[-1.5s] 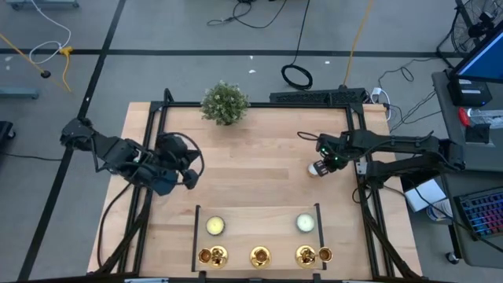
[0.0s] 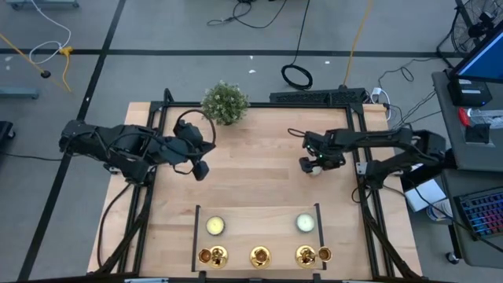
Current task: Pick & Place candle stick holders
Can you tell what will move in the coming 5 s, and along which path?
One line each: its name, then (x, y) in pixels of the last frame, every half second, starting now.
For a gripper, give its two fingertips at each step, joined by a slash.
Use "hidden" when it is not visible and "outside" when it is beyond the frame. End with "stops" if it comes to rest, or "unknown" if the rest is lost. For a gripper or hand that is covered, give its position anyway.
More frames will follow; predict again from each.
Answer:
white candle in copper tin: (314, 170) (313, 168) (311, 167) (306, 163) (287, 147) (270, 136) (267, 139) (266, 139) hidden hidden hidden
robot's left gripper: (216, 145)/(216, 145) (216, 146)/(216, 146) (216, 147)/(216, 147) (216, 146)/(216, 146) (219, 138)/(220, 139) (246, 126)/(250, 148) (257, 126)/(262, 147) (256, 126)/(261, 149) (260, 127)/(264, 151) (262, 128)/(266, 152) (263, 131)/(265, 149)
robot's right gripper: (307, 172)/(324, 169) (306, 172)/(322, 170) (308, 171)/(322, 169) (296, 164)/(309, 163) (272, 133)/(283, 133) (266, 135)/(277, 134) (261, 139)/(270, 138) (257, 139)/(266, 139) stops

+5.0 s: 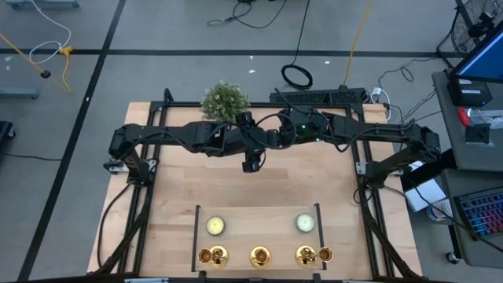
robot's left gripper: (263, 131)/(265, 149) (262, 131)/(265, 148) (257, 135)/(261, 152) (254, 140)/(259, 157) (254, 140)/(257, 156) (254, 140)/(257, 157) (254, 141)/(258, 154) (253, 135)/(260, 154) (253, 131)/(261, 150) (257, 130)/(267, 147) (257, 129)/(269, 145)

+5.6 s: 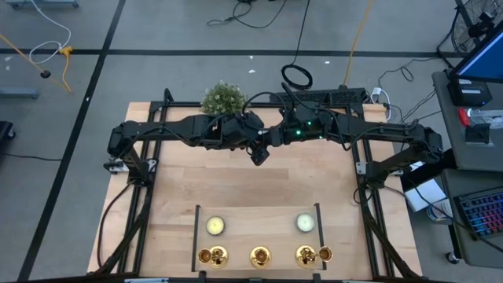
white candle in copper tin: hidden hidden hidden (245, 151) (231, 157) (227, 168) (235, 179) (243, 190) (247, 197) (250, 203) (253, 207)
robot's left gripper: (260, 129)/(269, 143) (260, 131)/(269, 144) (256, 140)/(264, 154) (248, 146)/(255, 161) (228, 144)/(236, 158) (237, 179)/(233, 189) (242, 184)/(226, 191) (258, 191)/(242, 200) (252, 204)/(233, 208) (266, 206)/(248, 210) (261, 214)/(242, 216)
robot's right gripper: (256, 137)/(263, 135) (255, 138)/(263, 135) (255, 143)/(262, 138) (272, 138)/(275, 131) (281, 134)/(284, 127) (280, 136)/(283, 128) (280, 137)/(281, 127) (281, 145)/(280, 131) (280, 157)/(276, 139) (282, 160)/(279, 139) (294, 144)/(302, 123)

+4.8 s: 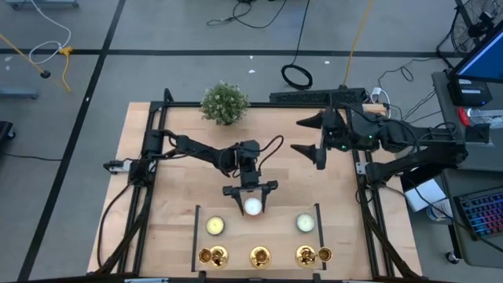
white candle in copper tin: (252, 207) (254, 208) (260, 210) (262, 209) (263, 210) stops
robot's left gripper: (261, 213)/(243, 215) (261, 216)/(243, 217) (269, 215)/(251, 219) (270, 214)/(253, 219) (268, 217)/(251, 221) (277, 213)/(258, 221) (276, 214)/(256, 221) (277, 214)/(258, 221) (281, 213)/(261, 222) (281, 208)/(260, 216) (283, 188)/(273, 196)
robot's right gripper: (290, 147)/(295, 125) (299, 144)/(307, 126) (300, 149)/(305, 130) stops

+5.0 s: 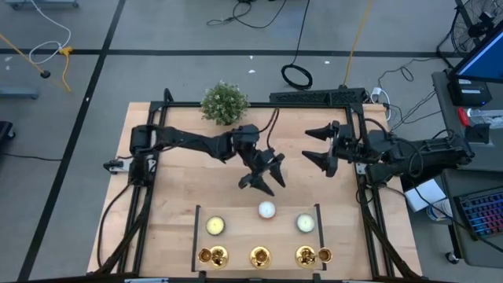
robot's left gripper: (284, 189)/(272, 197) (279, 173)/(278, 174) (282, 173)/(282, 174) (280, 190)/(280, 190) (279, 201)/(279, 201) (278, 202)/(278, 202) (276, 204)/(276, 204) (274, 205)/(274, 205) stops
robot's right gripper: (302, 151)/(305, 132) (304, 149)/(308, 133) (302, 168)/(304, 153) (297, 165)/(302, 152) (292, 169)/(297, 155) (287, 171)/(291, 157) (287, 172)/(291, 158) (291, 185)/(291, 170) (307, 185)/(307, 169) (312, 189)/(311, 173) (318, 201)/(313, 186)

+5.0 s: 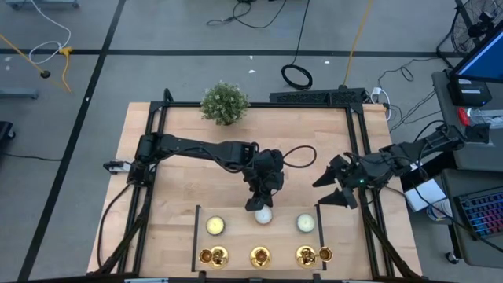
robot's right gripper: (318, 201)/(313, 186) (317, 203)/(309, 190) (309, 209)/(307, 197) (306, 206)/(306, 205) (305, 204)/(305, 204) (303, 201)/(303, 201) stops

